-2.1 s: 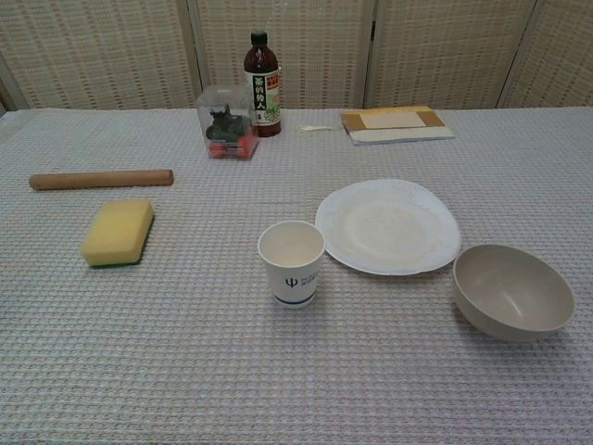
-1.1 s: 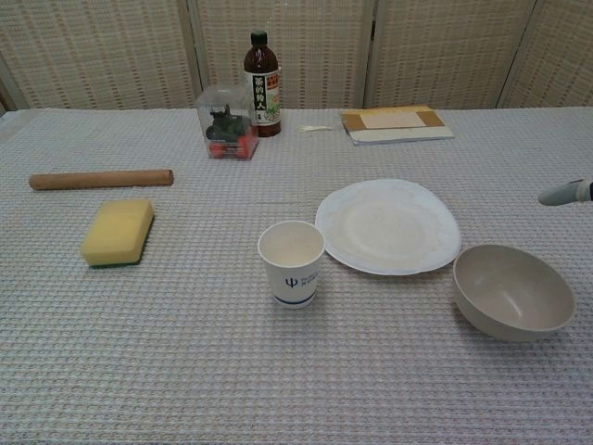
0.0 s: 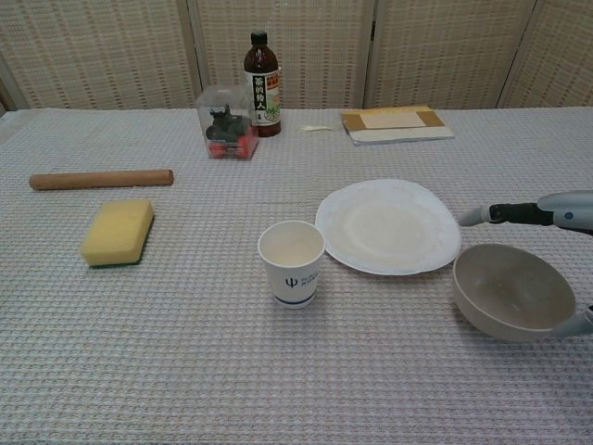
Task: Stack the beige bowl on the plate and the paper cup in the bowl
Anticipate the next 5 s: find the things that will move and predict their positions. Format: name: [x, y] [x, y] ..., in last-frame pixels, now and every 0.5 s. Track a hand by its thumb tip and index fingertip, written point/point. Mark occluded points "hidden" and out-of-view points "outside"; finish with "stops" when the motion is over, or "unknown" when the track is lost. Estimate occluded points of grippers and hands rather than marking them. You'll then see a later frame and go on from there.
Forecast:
beige bowl: [513, 292] [513, 292] [513, 291] [508, 275] [478, 223] [435, 200] [405, 203] [404, 207] [410, 207] stops
five-fingered robot hand: [552, 332]/[461, 221] [542, 339]/[453, 232] [535, 341]/[452, 240] [523, 314]/[451, 218] [488, 255]/[432, 167] [437, 222]/[400, 150] [402, 222]/[373, 156] [403, 225]/[371, 159] [416, 218]/[372, 145] [392, 227]/[333, 146] [345, 253]/[285, 170]

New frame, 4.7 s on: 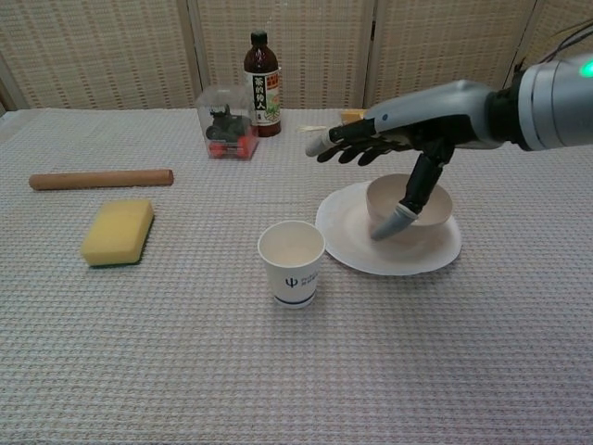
white paper cup with blue logo: [292, 262] [292, 262] [292, 262] [292, 262] [300, 228] [322, 187] [394, 133] [432, 159] [426, 184] [419, 195] [417, 197]
five-fingered robot hand: [374, 235]/[309, 151] [325, 265]/[269, 183] [312, 275]/[259, 197] [307, 279]/[269, 230] [311, 239]/[282, 195] [330, 191]/[308, 152] [403, 134]/[381, 96] [441, 162]/[419, 126] [435, 188]/[414, 154] [427, 198]/[407, 166] [432, 204]/[402, 148]

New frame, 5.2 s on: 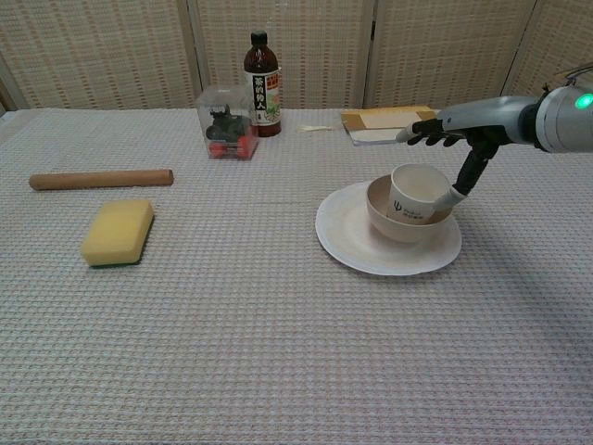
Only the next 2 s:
five-fingered robot hand: [435, 206]/[398, 138] [500, 152]/[448, 68] [591, 153]/[574, 58] outside outside

